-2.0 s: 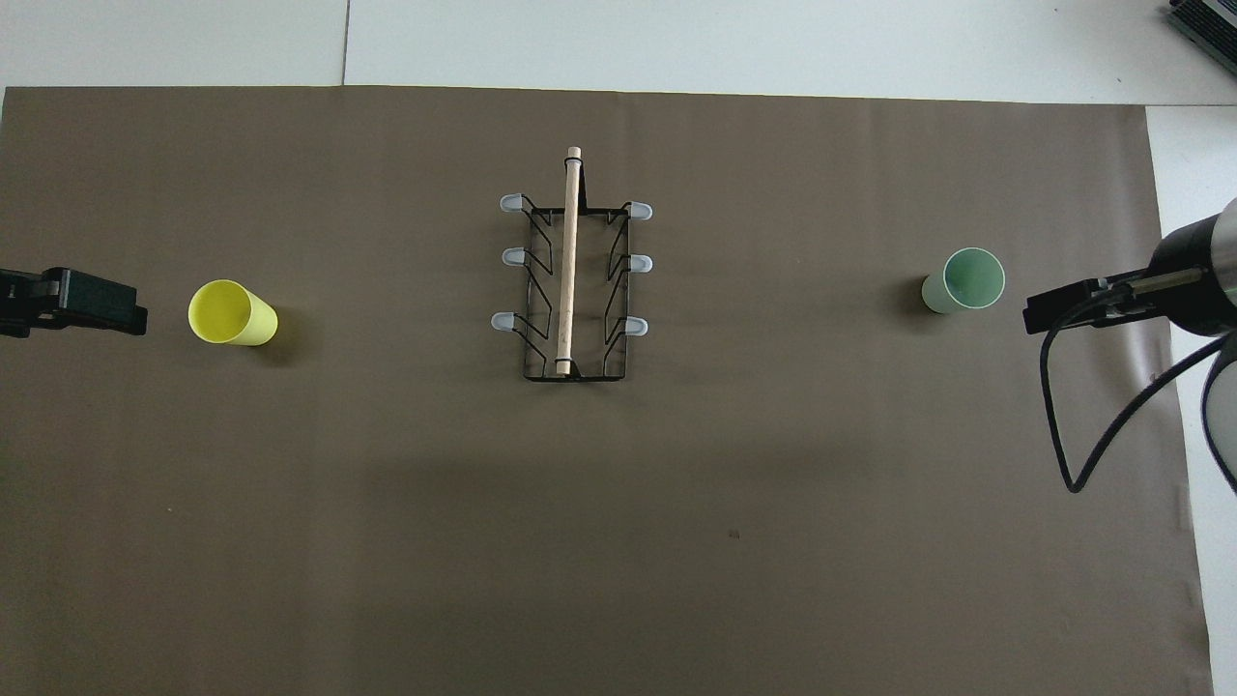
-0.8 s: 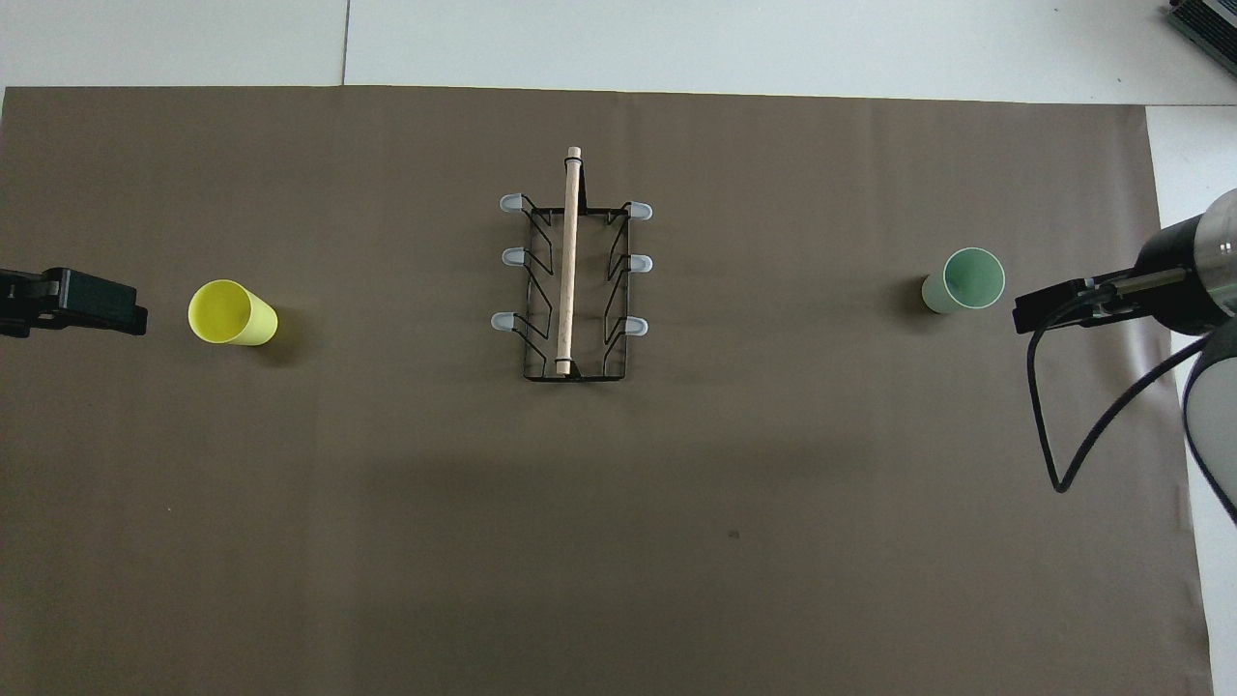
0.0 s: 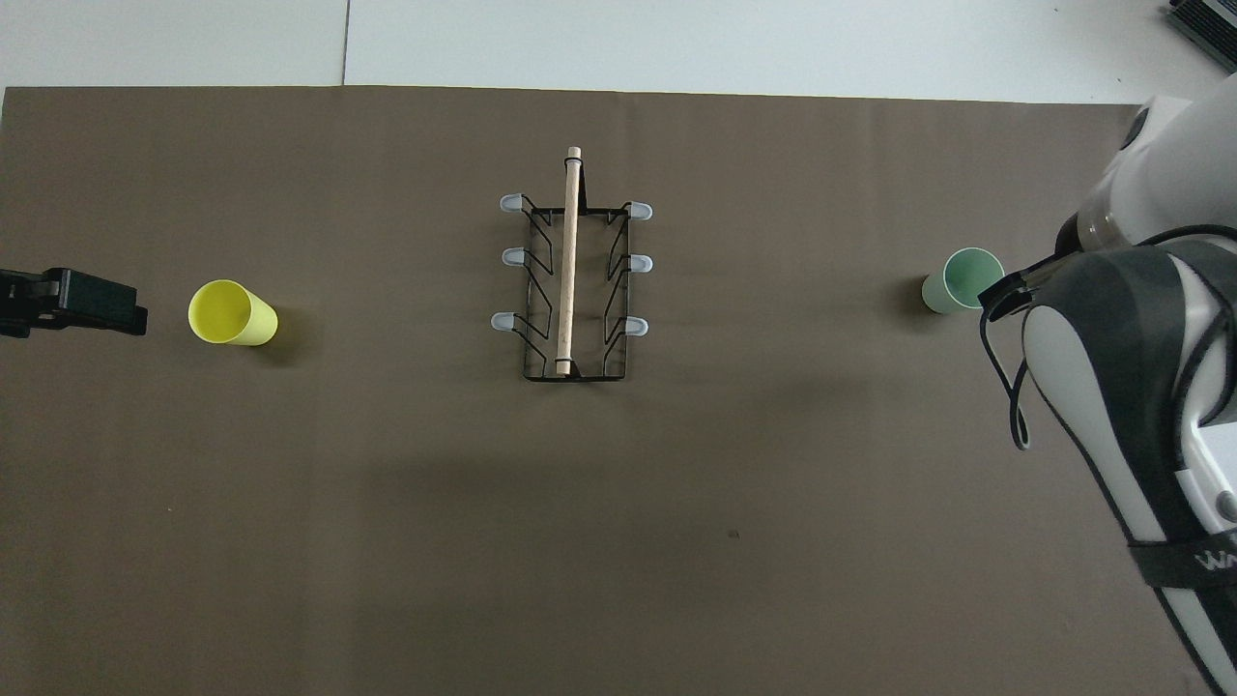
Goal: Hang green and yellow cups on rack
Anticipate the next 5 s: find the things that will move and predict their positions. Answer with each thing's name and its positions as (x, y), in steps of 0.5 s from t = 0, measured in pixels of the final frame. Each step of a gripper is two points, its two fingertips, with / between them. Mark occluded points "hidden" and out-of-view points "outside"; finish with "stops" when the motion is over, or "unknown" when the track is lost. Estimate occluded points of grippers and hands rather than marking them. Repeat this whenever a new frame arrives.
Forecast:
robot's right gripper: (1094, 271)/(1004, 306) (1083, 242)/(1019, 312) (1062, 239)/(1032, 321) (993, 225)/(1007, 303) (908, 242)/(930, 309) (900, 258)/(918, 323) (904, 274)/(921, 337) (912, 272)/(933, 334) (927, 262)/(953, 322) (941, 254)/(971, 312) (956, 258)/(978, 299)

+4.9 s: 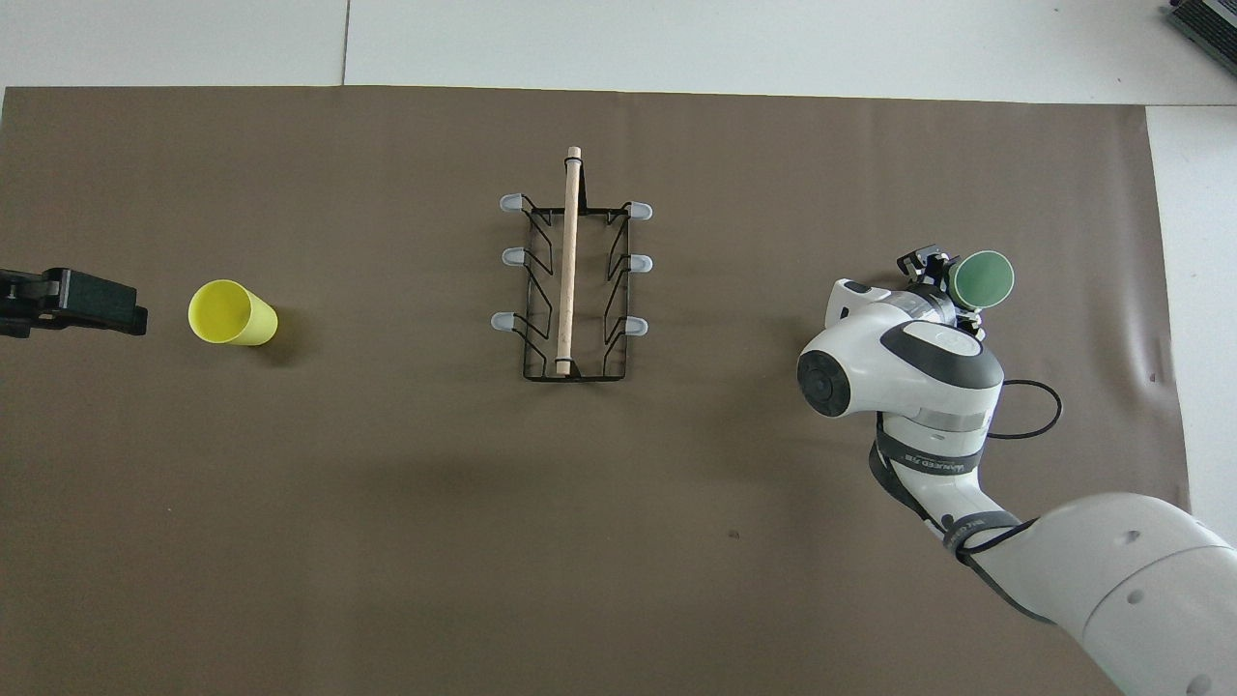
green cup: (976, 282) (977, 279) (952, 293) (854, 298) (791, 271) (760, 226) (693, 243) (654, 273) (644, 282) (631, 292) (624, 300)
robot's left gripper: (134, 321)/(24, 325) (134, 321)/(24, 325) (134, 321)/(24, 325) (134, 321)/(24, 325) (127, 323)/(16, 328) (93, 325)/outside (117, 343)/(14, 360) (102, 277)/(22, 325) (71, 240)/(60, 321) (88, 299)/(122, 363) (154, 322)/(192, 380)
robot's right gripper: (956, 258)/(978, 299) (958, 255)/(977, 298) (941, 266)/(945, 316) (866, 278)/(847, 327) (802, 257)/(768, 300) (767, 210)/(734, 249) (694, 224)/(656, 257) (654, 258)/(614, 290) (648, 265)/(609, 296) (634, 275)/(595, 305) (626, 285)/(589, 316)

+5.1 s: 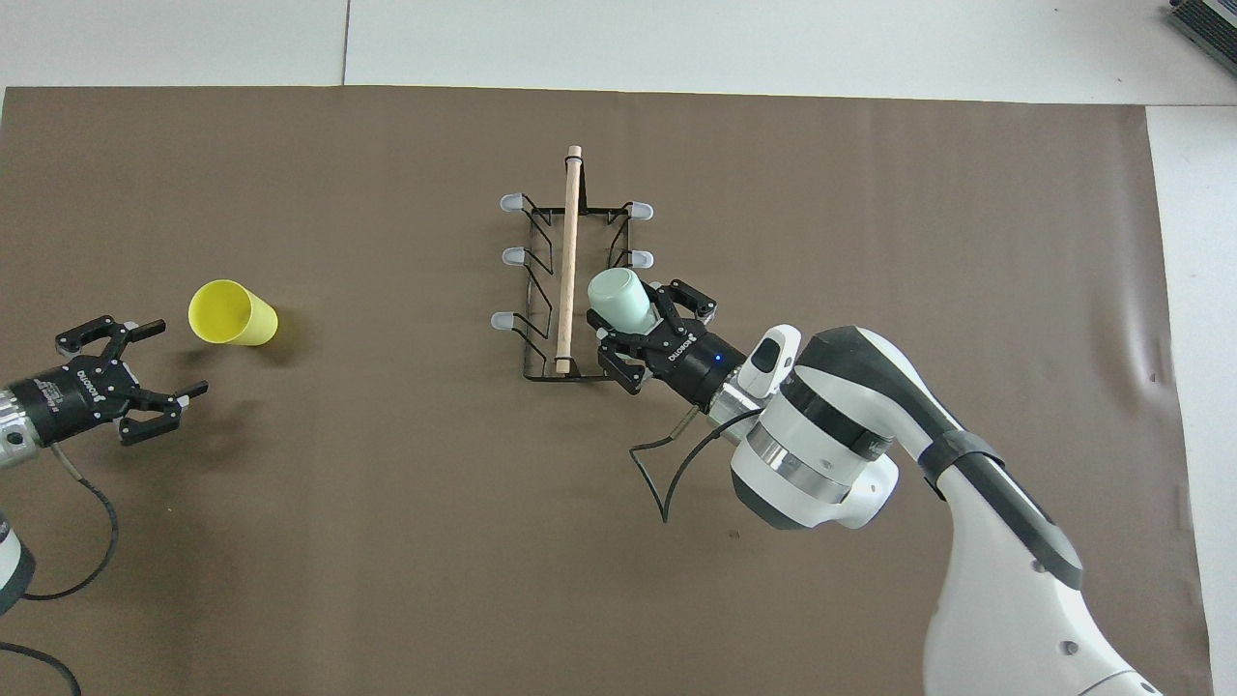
green cup: (622, 302) (634, 317) (637, 323) (624, 327) stops
yellow cup: (232, 313) (232, 313) (232, 313) (232, 313) (232, 313) (233, 310) (233, 305) (228, 292) (236, 273) (273, 263) (265, 259)
robot's left gripper: (160, 326)/(200, 382) (180, 319)/(228, 370) (201, 318)/(251, 367) (214, 313)/(265, 358) (207, 296)/(262, 340) (217, 288)/(272, 329) (235, 288)/(279, 321) (228, 268)/(267, 302) (222, 238)/(248, 283) (263, 222)/(275, 270) (266, 217)/(254, 264)
robot's right gripper: (626, 282)/(590, 313) (653, 289)/(602, 330) (668, 305)/(614, 343) (678, 337)/(619, 368) (706, 344)/(645, 379) (779, 271)/(723, 321) (824, 210)/(777, 273) (871, 185)/(838, 258) (983, 200)/(966, 280) (1051, 268)/(1036, 348) (1069, 325)/(1012, 388)

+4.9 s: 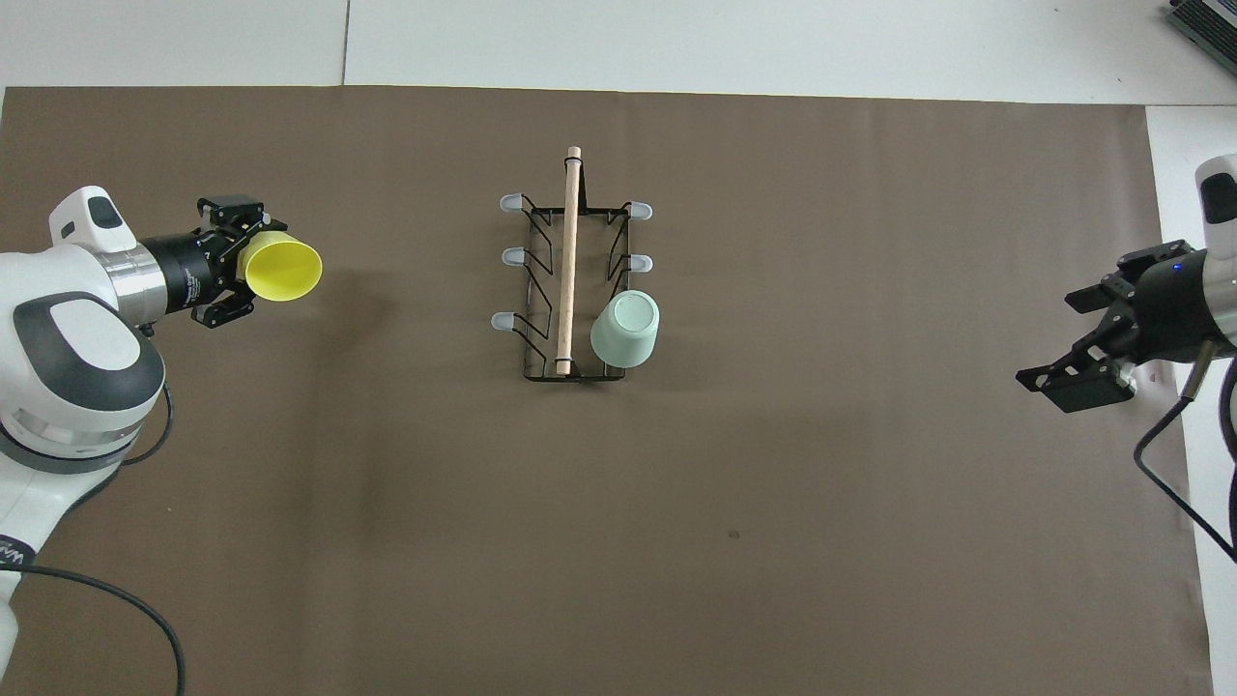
yellow cup: (280, 267) (227, 238) (250, 238) (299, 242) (363, 246) (403, 270) (436, 289) (447, 295) (459, 302) (472, 306) (477, 307)
robot's left gripper: (281, 223)/(276, 270) (245, 203)/(216, 246) (237, 188)/(193, 228) (295, 214)/(254, 259) (361, 223)/(329, 276) (405, 244)/(373, 292) (435, 260)/(402, 308) (445, 266)/(412, 314) (463, 274)/(430, 320) (471, 276)/(437, 322) (482, 280)/(448, 326)
robot's right gripper: (1073, 307)/(1026, 378) (1082, 348)/(1014, 400) (1132, 340)/(1051, 380) (1118, 319)/(1025, 338) (1177, 311)/(1081, 322) (1178, 313)/(1081, 322) (1158, 309)/(1059, 318) stops

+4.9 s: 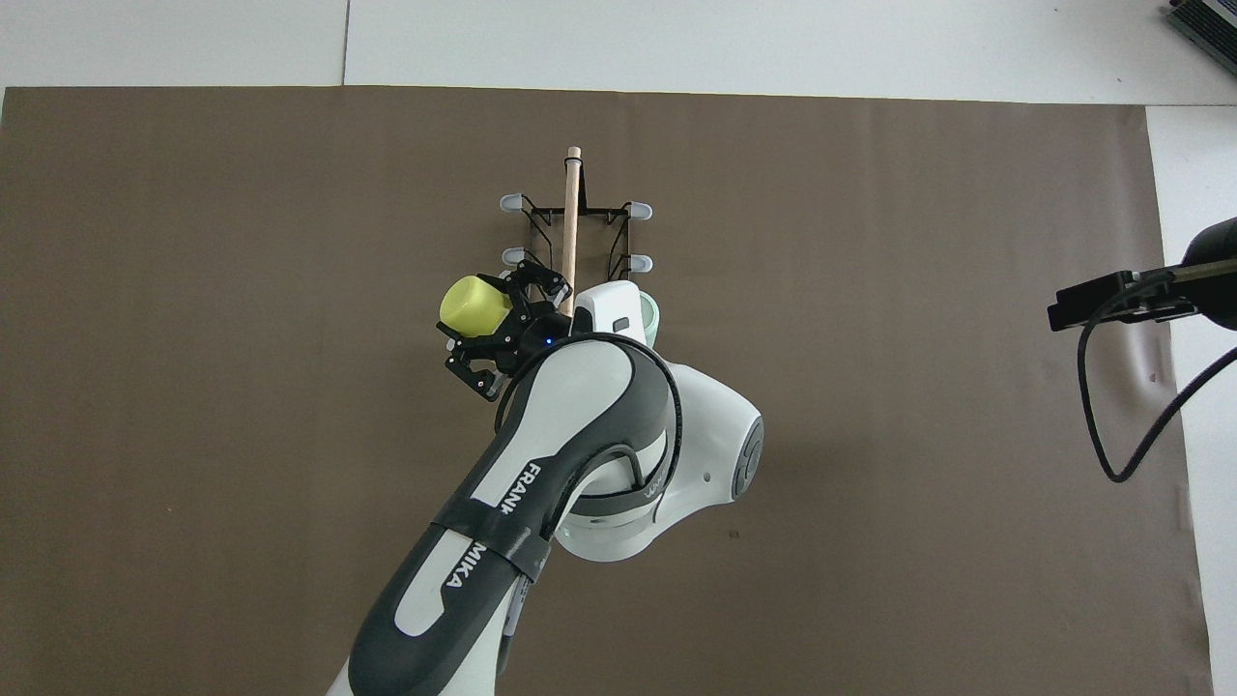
yellow cup: (477, 307) hidden hidden hidden (514, 323) stops
robot's left gripper: (477, 279)/(444, 324) (495, 279)/(453, 337) (492, 267)/(447, 334) (461, 202)/(413, 275) (344, 144)/(287, 219) (231, 128)/(162, 193) (123, 174)/(32, 218) (185, 289)/(79, 299) (164, 339)/(53, 340) (155, 348)/(44, 348) (152, 348)/(40, 348)

